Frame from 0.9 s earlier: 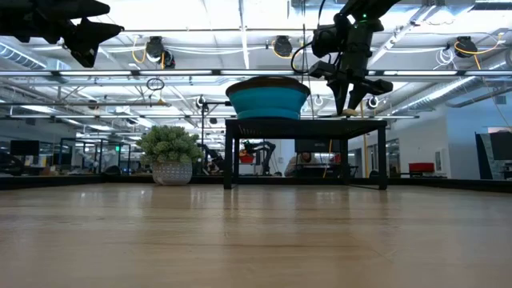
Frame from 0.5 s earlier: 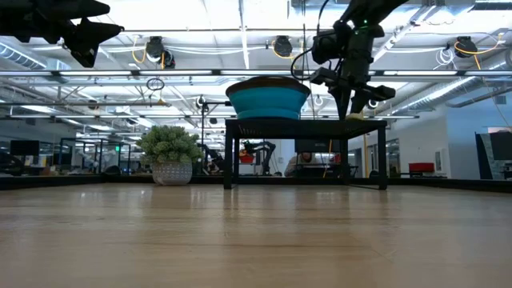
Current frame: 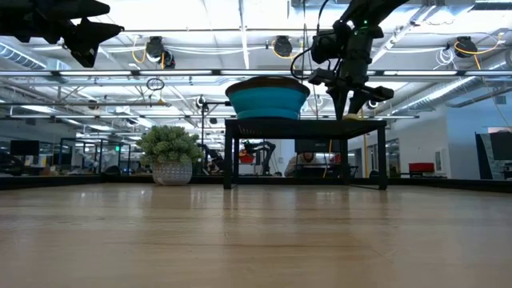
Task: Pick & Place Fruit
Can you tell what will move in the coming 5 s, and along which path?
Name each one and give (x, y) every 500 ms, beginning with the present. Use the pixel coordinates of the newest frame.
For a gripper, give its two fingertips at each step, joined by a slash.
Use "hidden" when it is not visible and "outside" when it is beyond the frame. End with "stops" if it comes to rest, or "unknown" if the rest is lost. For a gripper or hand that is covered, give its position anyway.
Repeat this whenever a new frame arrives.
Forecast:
robot's left gripper: (122, 29)/(110, 11) (122, 29)/(110, 11) (122, 29)/(110, 11) (122, 29)/(110, 11) (122, 29)/(110, 11) (122, 30)/(110, 10) (122, 28)/(109, 8) (120, 34)/(106, 19) (107, 38)/(90, 24) (107, 42)/(90, 30) (106, 46)/(89, 34)
robot's right gripper: (340, 121)/(347, 123) (335, 120)/(346, 123) (334, 118)/(344, 122) (334, 111)/(343, 115) (340, 79)/(346, 84) (353, 36)/(353, 36) (348, 30)/(348, 30) (374, 35)/(374, 35) (388, 50)/(388, 50) (386, 80)/(386, 80) (392, 90)/(392, 90)

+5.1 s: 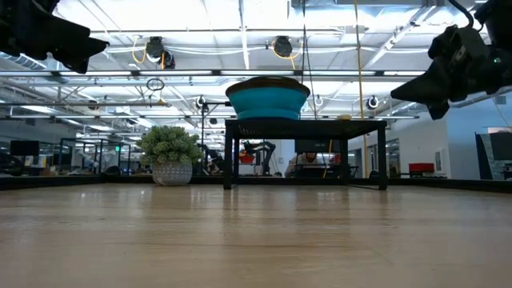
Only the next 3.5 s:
robot's right gripper: (392, 94)/(392, 94) (390, 106)/(390, 106) (388, 103)/(388, 103) (387, 99)/(387, 99) stops

